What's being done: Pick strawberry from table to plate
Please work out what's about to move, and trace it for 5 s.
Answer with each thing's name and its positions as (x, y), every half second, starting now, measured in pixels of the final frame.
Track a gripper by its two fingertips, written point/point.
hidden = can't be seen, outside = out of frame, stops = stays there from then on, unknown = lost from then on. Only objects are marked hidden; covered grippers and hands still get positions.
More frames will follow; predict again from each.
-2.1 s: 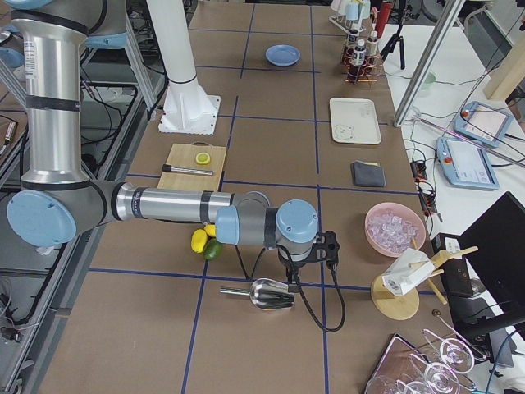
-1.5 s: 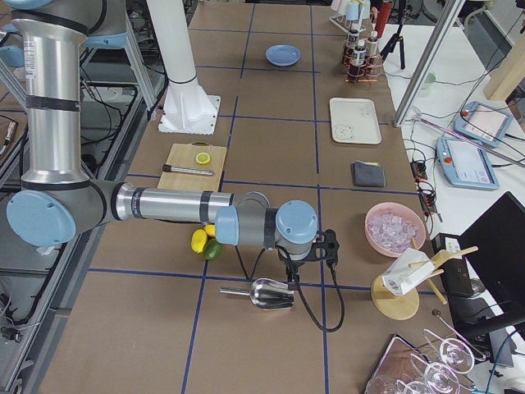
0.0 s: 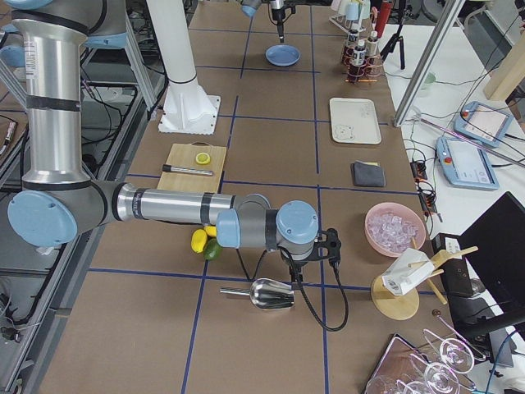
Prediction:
blue plate: (282, 55) (282, 55) (282, 55) (282, 54) (281, 55) (287, 54) (300, 63) (294, 86) (283, 108) (281, 115) (281, 117)
robot's left gripper: (281, 38)/(281, 43) (281, 44)/(281, 48) (282, 46)/(281, 49) (281, 47)/(281, 50) (281, 48)/(280, 49) (286, 44)/(286, 44) (299, 54)/(299, 55) (285, 87)/(285, 87) (275, 101)/(275, 101) (272, 100)/(275, 102) (274, 85)/(280, 90)
robot's right gripper: (294, 250)/(296, 281) (299, 247)/(299, 277) (300, 245)/(300, 276) (300, 245)/(300, 275) (300, 244)/(300, 274) (301, 241)/(302, 271) (303, 231)/(305, 260) (304, 221)/(305, 249) (305, 219)/(305, 247) (304, 216)/(305, 244) (301, 208)/(302, 234)

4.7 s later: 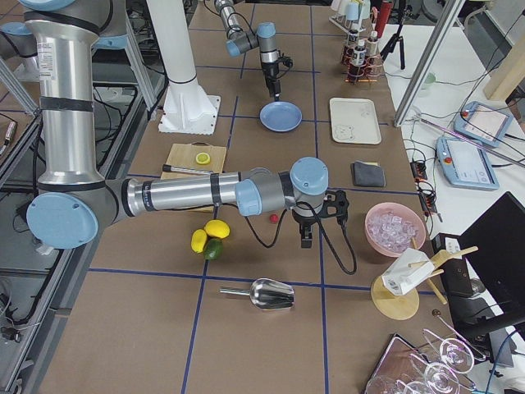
robot's left gripper: (272, 98)/(275, 101) (278, 77)/(283, 83) (294, 58)/(299, 65) (299, 52)/(303, 59) (299, 52)/(303, 59) (298, 53)/(303, 59) (298, 53)/(303, 59) (299, 52)/(303, 59) (301, 50)/(305, 56) (304, 44)/(306, 52) (307, 34)/(306, 44)
robot's right gripper: (304, 214)/(305, 241) (299, 206)/(299, 230) (286, 205)/(286, 227) (278, 204)/(277, 224) (277, 207)/(276, 226) (278, 210)/(277, 223) (276, 213)/(275, 225) (276, 213)/(275, 224) (278, 205)/(277, 212) (289, 166)/(289, 172) (290, 120)/(289, 126)

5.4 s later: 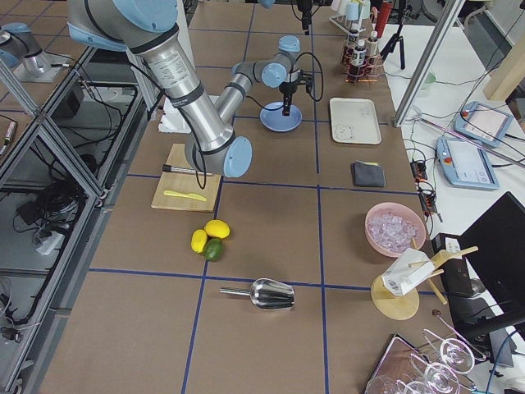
robot's left gripper: (309, 26)/(306, 36) (309, 20)/(306, 31) (310, 20)/(307, 31) (310, 21)/(307, 32) (311, 22)/(308, 32) (314, 14)/(311, 24) (315, 5)/(310, 13) (310, 4)/(305, 11) stops
robot's right gripper: (287, 112)/(286, 116) (284, 114)/(284, 118) (280, 115)/(280, 119) (281, 111)/(280, 120) (290, 100)/(288, 114) (301, 106)/(300, 121) (310, 140)/(314, 157) (312, 186)/(317, 208) (303, 228)/(305, 254) (299, 249)/(302, 277) (304, 246)/(306, 275)

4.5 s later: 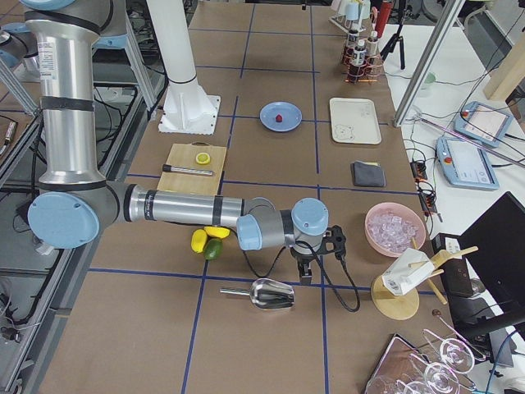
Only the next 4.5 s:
robot's left gripper: (308, 4)/(303, 11) (306, 4)/(301, 11) (306, 2)/(301, 9) outside/(302, 7) outside/(302, 4) outside outside stops
robot's right gripper: (299, 249)/(303, 277) (304, 246)/(306, 274) (299, 242)/(298, 272) (286, 247)/(284, 277) (283, 242)/(280, 272) (287, 240)/(285, 269) (290, 236)/(288, 265) (291, 234)/(289, 264) (292, 234)/(290, 263) (295, 233)/(294, 262)

